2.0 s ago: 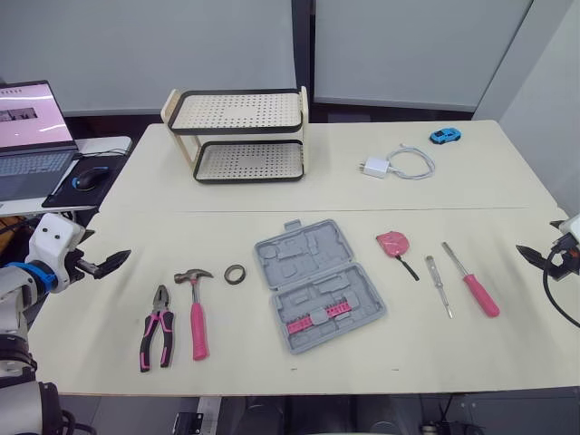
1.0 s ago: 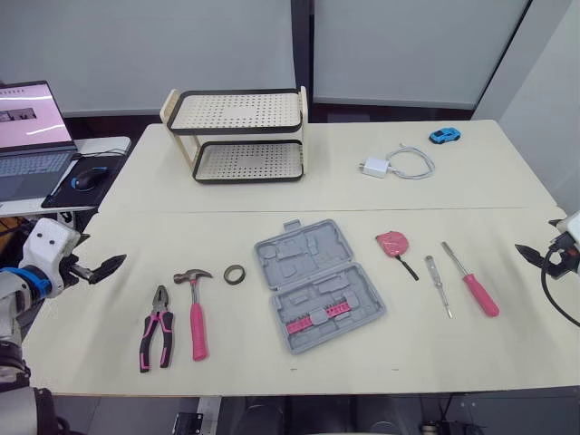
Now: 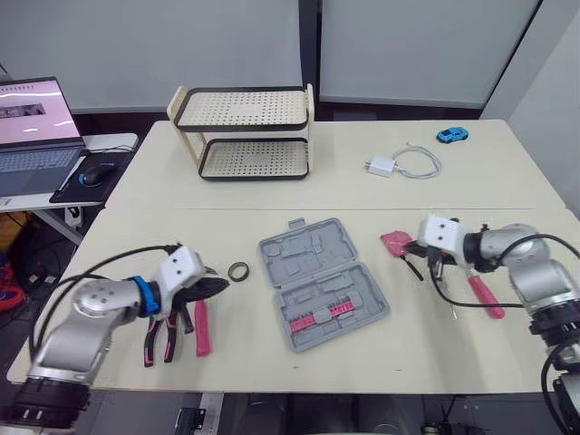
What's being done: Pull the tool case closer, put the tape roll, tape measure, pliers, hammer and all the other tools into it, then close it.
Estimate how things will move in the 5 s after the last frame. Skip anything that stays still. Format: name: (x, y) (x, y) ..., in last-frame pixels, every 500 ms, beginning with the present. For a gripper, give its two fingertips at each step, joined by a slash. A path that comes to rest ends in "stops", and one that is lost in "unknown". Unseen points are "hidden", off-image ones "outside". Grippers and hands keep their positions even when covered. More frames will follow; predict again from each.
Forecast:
grey plastic tool case: (323, 285) (323, 285) (324, 283) (327, 281) (331, 287) (337, 303) (344, 322) (349, 336) (351, 346) stops
left gripper: (229, 284)/(217, 274) (263, 298)/(257, 294) (276, 292)/(272, 289) (285, 283)/(281, 281) (288, 287)/(283, 284) (292, 299)/(287, 296) (298, 312)/(293, 309) (302, 324)/(297, 321) (303, 333)/(299, 329) (304, 337)/(299, 333) (298, 337)/(294, 332)
right gripper: (403, 247)/(417, 240) (377, 255)/(382, 249) (362, 256)/(367, 252) (360, 259)/(364, 255) (365, 271)/(369, 266) (375, 292)/(379, 288) (386, 313)/(390, 308) (394, 327)/(396, 322) (397, 337)/(400, 331) (399, 341)/(401, 336) (401, 343)/(405, 337)

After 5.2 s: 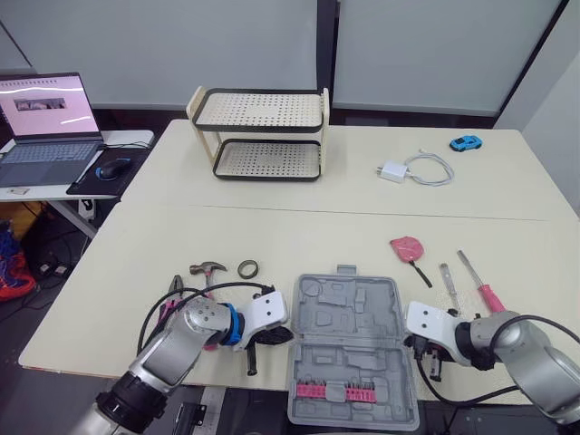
black tape roll: (247, 269) (247, 269) (243, 271) (238, 272) (240, 271) (240, 271) (240, 271) (240, 270) (241, 274) (246, 297) (251, 314)
left gripper: (294, 337)/(290, 332) (214, 264)/(202, 249) (116, 265)/(66, 258) (111, 272)/(66, 265) (137, 280)/(107, 267) (194, 275)/(188, 256) (212, 276)/(209, 261) (231, 278)/(230, 266) (246, 284)/(247, 274) (251, 306)/(250, 299) (255, 325)/(254, 318)
right gripper: (403, 343)/(407, 338) (469, 284)/(478, 265) (531, 258)/(570, 241) (461, 247)/(493, 222) (356, 258)/(371, 216) (335, 276)/(345, 230) (335, 282)/(346, 236) (334, 287)/(347, 241) (335, 295)/(348, 249) (341, 318)/(348, 267) (345, 334)/(347, 279)

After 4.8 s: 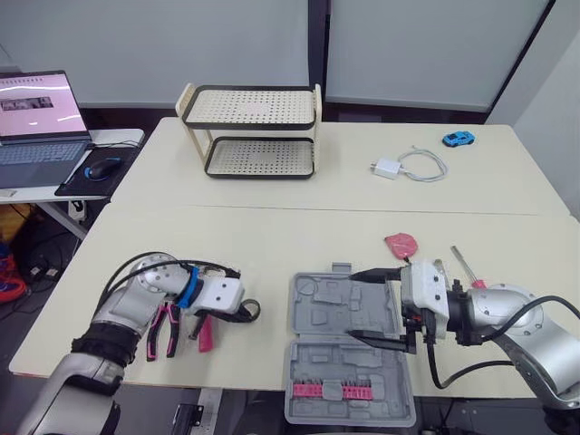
black tape roll: (249, 310) (254, 320) (256, 323) (256, 323) (256, 323) (256, 323) (254, 323) (293, 287) (306, 281) (307, 285) (306, 286)
left gripper: (254, 320)/(252, 314) (258, 332)/(256, 325) (258, 339)/(260, 328) (246, 351)/(263, 316) (247, 346)/(258, 322) (251, 345)/(259, 326) (255, 337)/(256, 327) (295, 298)/(295, 292) (309, 291)/(308, 285) (310, 294)/(309, 288) (311, 296)/(310, 288)
right gripper: (345, 332)/(348, 277) (345, 337)/(347, 283) (344, 339)/(346, 284) (341, 340)/(343, 284) (339, 338)/(342, 284) (340, 340)/(343, 287) (341, 341)/(346, 287) (342, 331)/(356, 282) (342, 329)/(360, 282) stops

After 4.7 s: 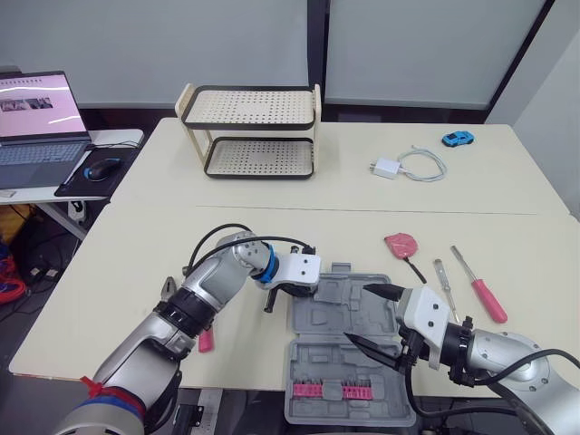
left gripper: (310, 295)/(309, 289) (311, 296)/(311, 288) (314, 292)/(314, 282) (321, 278)/(318, 266) (303, 289)/(297, 276) (222, 289)/(207, 271) (142, 289)/(117, 267) (84, 291)/(32, 281) (112, 289)/(76, 271) (174, 268)/(153, 239) (300, 252)/(289, 208)
right gripper: (343, 333)/(362, 286) (342, 330)/(362, 284) (341, 328)/(361, 281) (341, 326)/(360, 279) (355, 321)/(375, 275) (428, 303)/(450, 265) (500, 285)/(525, 254) (542, 292)/(571, 270) (511, 288)/(535, 263) (467, 282)/(488, 255) (412, 271)/(438, 251)

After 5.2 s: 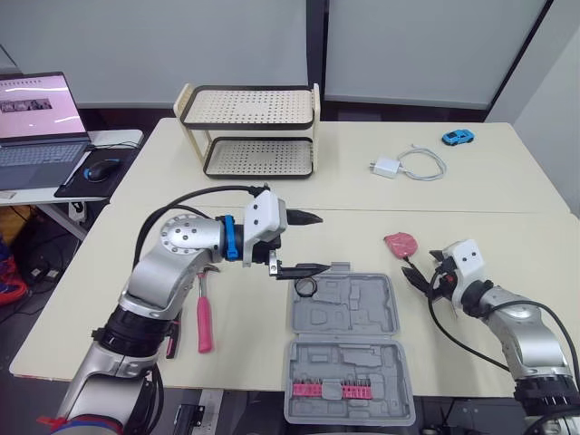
pink tape measure: (401, 246) (401, 246) (401, 246) (402, 253) (410, 293) (417, 326) (417, 335) (418, 342) stops
left gripper: (331, 266)/(324, 220) (339, 267)/(333, 221) (340, 267)/(333, 221) (340, 272)/(334, 226) (337, 300)/(335, 250) (335, 325)/(336, 272) (334, 339)/(337, 284) (333, 352)/(338, 296) (334, 357)/(342, 299) (337, 361)/(346, 302) (335, 363)/(344, 303)
right gripper: (401, 266)/(429, 251) (398, 270)/(420, 259) (400, 265)/(413, 259) (403, 270)/(409, 268) (413, 314)/(418, 312) (419, 351)/(425, 348) (409, 361)/(424, 350) (412, 372)/(432, 348) (449, 372)/(449, 324) (437, 372)/(433, 326) (430, 367)/(423, 321)

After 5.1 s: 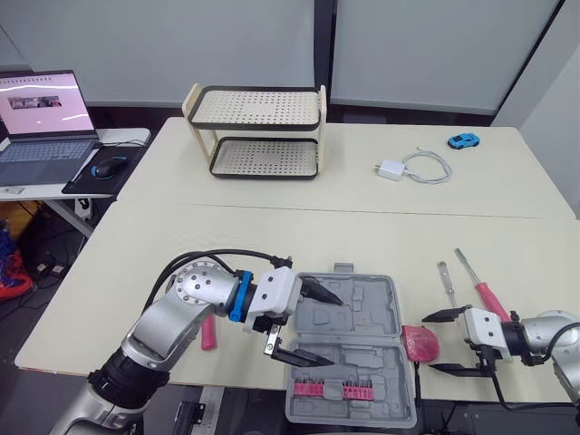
pink tape measure: (420, 343) (420, 343) (423, 342) (431, 328) (411, 288) (392, 293) (385, 291) (382, 292) stops
left gripper: (334, 363)/(343, 304) (334, 363)/(343, 304) (338, 358)/(345, 299) (337, 347)/(341, 289) (326, 320)/(314, 269) (327, 323)/(310, 274) (324, 324)/(309, 274) (323, 324)/(308, 275) (322, 325)/(307, 275) (324, 322)/(311, 271) (326, 319)/(315, 268)
right gripper: (429, 365)/(421, 320) (423, 365)/(416, 321) (425, 360)/(420, 323) (434, 346)/(429, 309) (412, 305)/(409, 270) (390, 308)/(388, 277) (383, 306)/(383, 275) (380, 308)/(379, 275) (376, 310)/(375, 275) (382, 308)/(381, 266) (376, 289)/(377, 270)

